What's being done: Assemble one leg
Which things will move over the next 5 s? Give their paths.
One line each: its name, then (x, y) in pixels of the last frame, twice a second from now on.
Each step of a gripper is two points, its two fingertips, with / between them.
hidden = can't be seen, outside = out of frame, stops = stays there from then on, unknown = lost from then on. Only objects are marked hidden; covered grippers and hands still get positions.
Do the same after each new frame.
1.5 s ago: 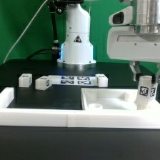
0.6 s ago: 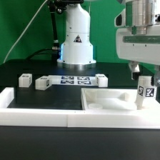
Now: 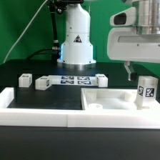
gripper: (136, 80)/outside (135, 83)/outside (134, 84)/outside (141, 84)/(154, 84) (141, 83)/(154, 84) (143, 83)/(154, 86) (145, 83)/(152, 85) (139, 81)/(159, 87) (134, 83)/outside (133, 84)/outside (136, 84)/outside

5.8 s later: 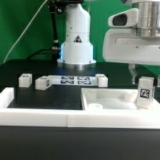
gripper: (141, 84)/(154, 85) (142, 84)/(153, 86) (144, 84)/(149, 87) (143, 83)/(151, 88) (137, 82)/(158, 88) (133, 85)/outside (132, 85)/outside (135, 86)/(157, 88) (139, 86)/(152, 88) (139, 87)/(152, 89) (143, 87)/(151, 89)

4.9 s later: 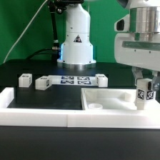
gripper: (143, 87)/(151, 89) (146, 86)/(149, 89) (142, 85)/(151, 91) (137, 86)/(158, 92) (135, 87)/outside (133, 88)/outside (140, 89)/(154, 90) (140, 89)/(152, 91) (142, 88)/(149, 91) (146, 88)/(146, 90) (145, 87)/(145, 91)

